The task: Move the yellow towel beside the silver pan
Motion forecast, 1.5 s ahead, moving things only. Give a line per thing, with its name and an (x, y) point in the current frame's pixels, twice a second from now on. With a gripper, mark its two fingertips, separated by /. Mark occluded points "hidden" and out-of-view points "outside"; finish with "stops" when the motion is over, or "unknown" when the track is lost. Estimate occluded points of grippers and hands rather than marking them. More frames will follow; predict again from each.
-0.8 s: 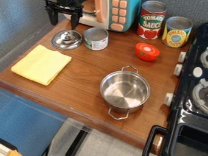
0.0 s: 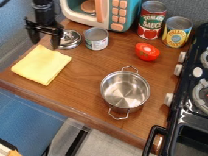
yellow towel: (41, 64) (41, 64) (44, 71) (55, 83)
black robot gripper: (35, 44)/(55, 49) (26, 56)/(45, 61) (26, 64)/(45, 70) (37, 73)/(57, 79)

